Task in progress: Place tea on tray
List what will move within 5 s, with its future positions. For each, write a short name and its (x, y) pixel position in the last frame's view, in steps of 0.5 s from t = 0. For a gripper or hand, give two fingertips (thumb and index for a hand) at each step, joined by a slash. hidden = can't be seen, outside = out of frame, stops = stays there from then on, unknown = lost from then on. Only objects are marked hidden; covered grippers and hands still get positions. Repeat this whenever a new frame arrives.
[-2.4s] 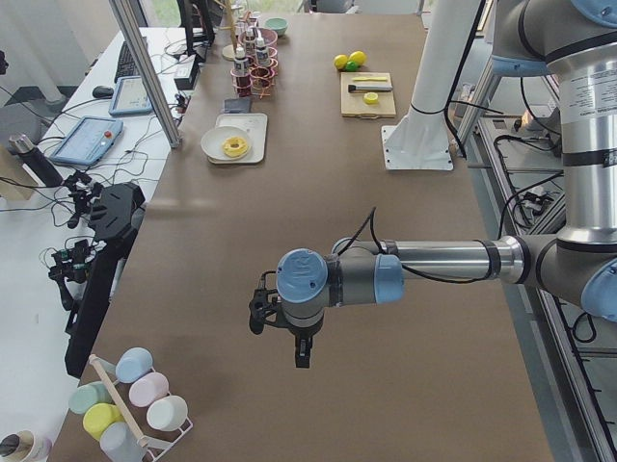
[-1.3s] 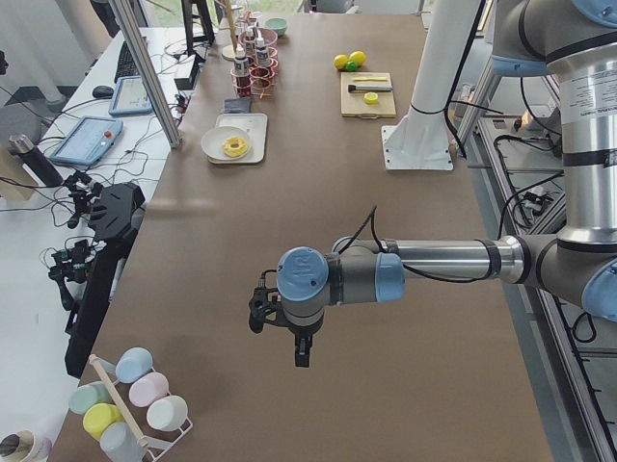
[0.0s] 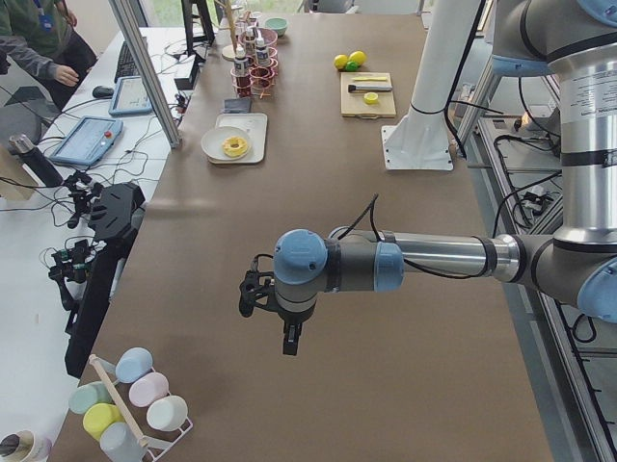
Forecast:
human hand (person's right) on the left: (77, 76)/(77, 82) (91, 82)/(95, 86) (102, 88)/(111, 90) stops
robot's left gripper: (291, 346)/(296, 308) (279, 336)/(287, 299) (259, 322)/(273, 286) (249, 311)/(265, 277) (247, 308)/(264, 275) stops
robot's right gripper: (318, 14)/(317, 7) (317, 14)/(316, 8) (314, 13)/(311, 7) (303, 19)/(301, 13) (284, 41)/(283, 32) (274, 52)/(274, 43) (271, 50)/(271, 42) (266, 46)/(267, 39) (263, 46)/(263, 39) stops

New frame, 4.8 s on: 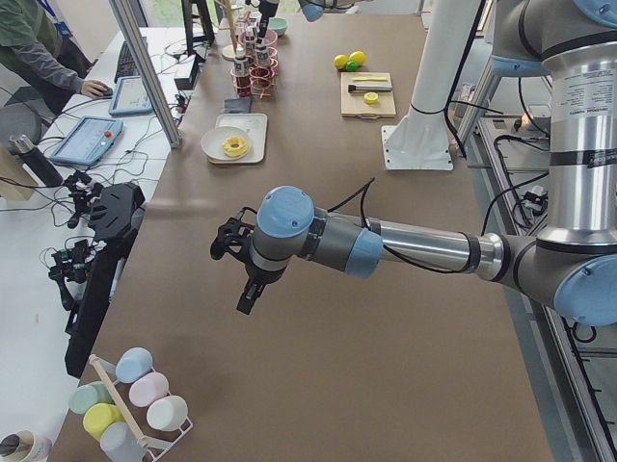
tea bottle with white cap: (262, 58) (262, 58) (262, 57) (261, 53) (260, 49) (259, 46) (258, 45) (264, 62) (275, 91) (285, 121) (288, 125)
human hand (person's right) on the left: (101, 88)/(110, 90) (101, 88)/(110, 90) (101, 86)/(110, 89) (101, 75)/(109, 78) (100, 63)/(108, 67) (120, 59)/(127, 64) (163, 63)/(171, 69) (178, 66)/(186, 71) (172, 67)/(179, 72) (166, 69)/(172, 72) (163, 65)/(170, 66)
robot's right gripper: (261, 46)/(262, 40) (261, 46)/(262, 42) (261, 46)/(262, 42) (261, 46)/(262, 42) (259, 41)/(260, 37) (256, 24)/(257, 21) (253, 14)/(255, 11) (258, 40)/(260, 37) (269, 76)/(272, 72) (279, 102)/(282, 98) (282, 107)/(284, 102)

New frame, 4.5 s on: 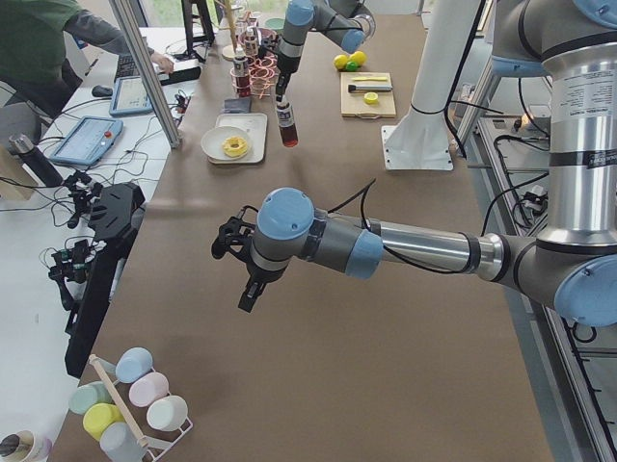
human hand (person's right) on the left: (166, 69)/(172, 72) (162, 65)/(170, 66) (154, 58)/(163, 58) (110, 39)/(117, 45) (64, 44)/(65, 50) (33, 45)/(30, 51) (69, 26)/(69, 31) outside outside outside outside
robot's left gripper: (248, 303)/(265, 271) (246, 302)/(264, 270) (246, 302)/(264, 270) (246, 302)/(264, 269) (246, 302)/(264, 269) (246, 301)/(264, 268) (238, 273)/(253, 241) (238, 207)/(249, 180) (250, 153)/(257, 130) (267, 133)/(272, 112) (284, 121)/(287, 103)
robot's right gripper: (280, 104)/(282, 99) (282, 107)/(284, 102) (283, 109)/(285, 104) (285, 110)/(287, 105) (285, 111)/(288, 105) (281, 108)/(286, 95) (272, 83)/(275, 70) (277, 60)/(277, 49) (285, 39)/(283, 30) (292, 35)/(290, 26) (304, 25)/(302, 17)

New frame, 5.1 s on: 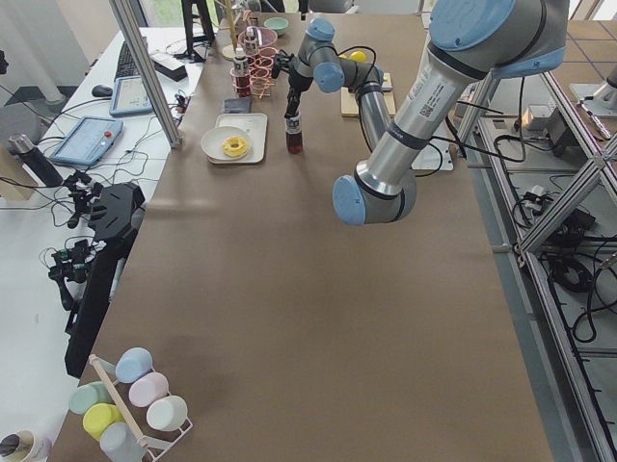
tea bottle with white cap: (293, 130) (293, 130) (293, 130) (293, 130) (293, 130) (293, 130) (293, 130) (289, 124) (280, 114) (261, 106) (242, 98)
robot's left gripper: (286, 118)/(289, 101) (292, 114)/(294, 98) (287, 116)/(290, 102) (291, 113)/(294, 100) (293, 112)/(295, 100) (291, 114)/(293, 102) (290, 115)/(292, 105) (290, 109)/(291, 104) (277, 94)/(278, 89) (251, 72)/(252, 67) (236, 77)/(236, 73)
robot's right gripper: (306, 24)/(304, 15) (317, 18)/(316, 10) stops

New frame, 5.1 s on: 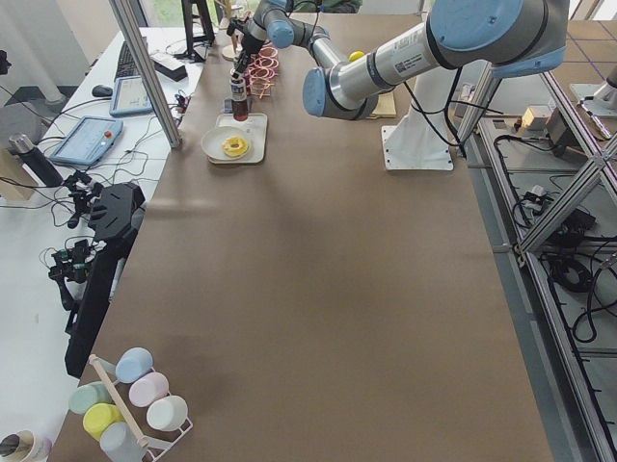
robot's left gripper: (235, 78)/(236, 74) (235, 84)/(236, 80) (236, 85)/(238, 81) (234, 85)/(238, 76) (227, 78)/(232, 62) (244, 115)/(252, 97) (255, 179)/(269, 162) (261, 281)/(277, 254) (287, 340)/(296, 304) (294, 360)/(302, 323) (297, 368)/(305, 331)

